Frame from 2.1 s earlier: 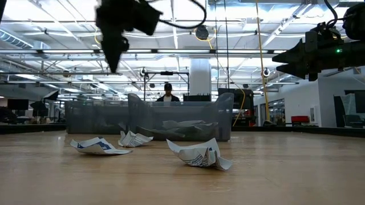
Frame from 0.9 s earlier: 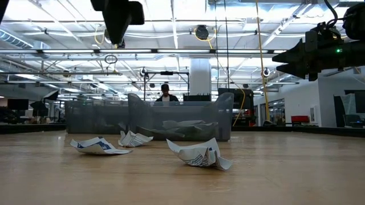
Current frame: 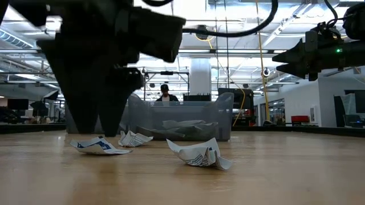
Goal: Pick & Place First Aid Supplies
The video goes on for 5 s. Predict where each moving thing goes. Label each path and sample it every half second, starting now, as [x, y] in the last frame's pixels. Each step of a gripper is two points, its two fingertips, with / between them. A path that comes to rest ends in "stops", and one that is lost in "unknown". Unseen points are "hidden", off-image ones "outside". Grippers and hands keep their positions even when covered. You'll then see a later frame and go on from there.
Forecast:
white packet with blue markings: [100, 146] [103, 144] [107, 136] [78, 48] [60, 28] [122, 64] [120, 83] [118, 100] [117, 110] [116, 121] [116, 125]
robot's left gripper: [111, 136]/[87, 133] [106, 171]/[84, 182] [94, 172]/[94, 172] [83, 70]/[82, 70] [59, 42]/[59, 41] [120, 72]/[120, 72] [121, 86]/[121, 86] [116, 107]/[116, 107] [118, 115]/[121, 115] [116, 112]/[127, 110] [118, 91]/[126, 87]

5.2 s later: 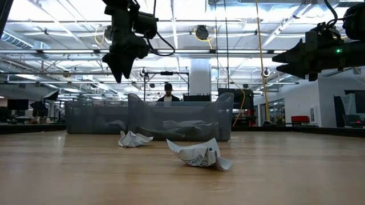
crumpled white packet: [135, 140] [135, 140] [135, 140] [135, 140] [135, 140] [135, 140] [133, 140] [132, 108] [125, 65] [122, 40] [134, 68]
robot's left gripper: [119, 84]/[126, 80] [124, 77]/[129, 72] [111, 57]/[108, 42] [129, 60]/[127, 42] [139, 84]/[138, 73] [142, 128]/[144, 130] [140, 146]/[141, 150] [135, 142]/[135, 142] [131, 69]/[131, 69] [135, 47]/[135, 47] [137, 74]/[137, 74]

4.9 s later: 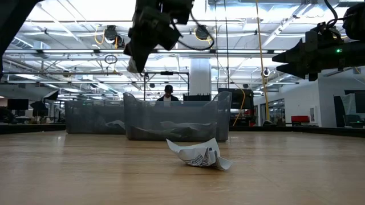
crumpled white packet: [135, 65] [129, 78] [131, 97] [130, 110] [128, 115] [126, 120] [124, 125] stops
robot's left gripper: [138, 71]/[138, 71] [131, 82]/[131, 82] [132, 101]/[132, 101] [128, 116]/[130, 116] [124, 117]/[132, 116] [124, 96]/[132, 94] [131, 85]/[137, 81] [157, 67]/[162, 57] [184, 46]/[188, 18] [192, 54]/[193, 17] [188, 129]/[182, 128]

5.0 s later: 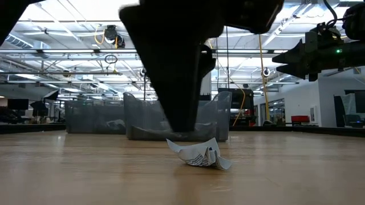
curled white packet with dark text: [200, 154] [171, 153] [162, 151] [139, 150] [103, 149] [103, 149] [103, 149] [103, 149] [103, 149] [104, 148] [110, 145]
robot's left gripper: [188, 129]/[182, 128] [205, 159]/[202, 172] [205, 160]/[202, 169] [194, 163]/[193, 164] [182, 158]/[182, 158] [172, 113]/[165, 105] [145, 120]/[124, 110] [130, 110]/[102, 93] [129, 147]/[84, 150] [119, 158]/[78, 166] [103, 162]/[101, 162]

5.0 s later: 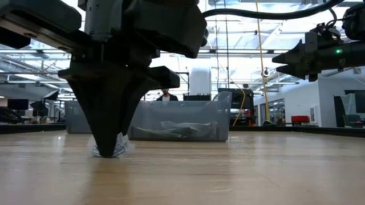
curled white packet with dark text: [110, 145] [116, 52] [117, 30] [117, 67] [109, 83] [102, 100] [100, 111] [100, 122] hidden hidden hidden
robot's left gripper: [103, 162]/[101, 162] [117, 67]/[117, 66] [120, 36]/[120, 36] [118, 70]/[118, 70] [106, 89]/[106, 89] [102, 103]/[102, 103] [101, 119]/[102, 119] [99, 119]/[113, 117] [118, 95]/[134, 89] [139, 60]/[151, 49] [121, 48]/[129, 32]

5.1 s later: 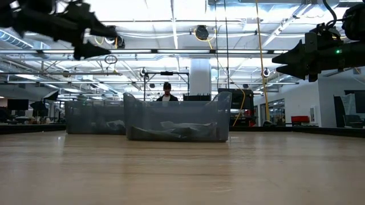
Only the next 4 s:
robot's left gripper: [114, 51]/[120, 34] [98, 44]/[91, 24] [97, 62]/[97, 46] [94, 73]/[99, 59] stops

